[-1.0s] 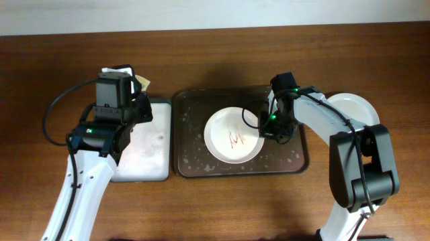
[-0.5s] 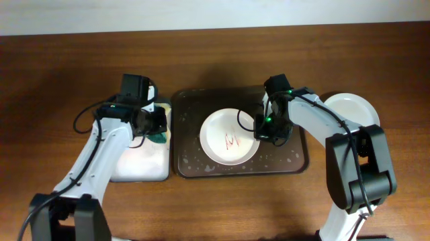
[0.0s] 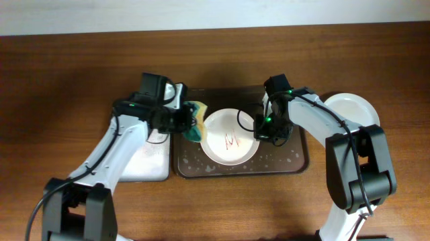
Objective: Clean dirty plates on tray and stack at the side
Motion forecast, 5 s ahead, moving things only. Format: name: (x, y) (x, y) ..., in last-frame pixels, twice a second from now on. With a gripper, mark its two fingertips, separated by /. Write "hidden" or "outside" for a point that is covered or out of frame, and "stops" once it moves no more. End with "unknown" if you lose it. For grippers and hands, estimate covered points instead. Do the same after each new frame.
white plate with red smear: (230, 137) (222, 142) (221, 142) (227, 139) (241, 134) (255, 129) (253, 115) (269, 107) (313, 106) (340, 116) (349, 120)
green and yellow sponge: (195, 121) (219, 138) (219, 138) (217, 134) (185, 136) (154, 138) (161, 132) (164, 129) stops
robot's left gripper: (192, 121)/(192, 121) (229, 137)/(229, 137) (215, 139)/(215, 139) (219, 135)/(219, 135) (165, 127)/(165, 127) (153, 136)/(153, 136) (156, 134)/(175, 129) (153, 136)/(174, 131) (145, 137)/(168, 131) (137, 131)/(167, 124) (130, 171)/(163, 163)
robot's right gripper: (258, 140)/(258, 140) (249, 144)/(249, 144) (249, 146)/(249, 146) (248, 146)/(248, 146) (250, 145)/(254, 145) (285, 133)/(286, 133) (302, 112)/(302, 112) (281, 103)/(281, 103) (329, 108)/(329, 108) (365, 119)/(381, 138) (272, 154)/(303, 156)

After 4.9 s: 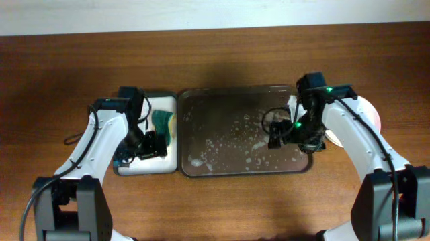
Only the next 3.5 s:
robot's left gripper: (132, 161)/(163, 154) (131, 163)/(167, 161) (124, 167)/(161, 166) (124, 167)/(161, 166) (124, 167)/(161, 166) (112, 170)/(147, 164) (114, 153)/(150, 154) (114, 153)/(150, 154)
robot's right gripper: (270, 145)/(300, 147) (295, 163)/(330, 161) (302, 165)/(339, 162) (295, 144)/(331, 137) (292, 150)/(326, 142) stops

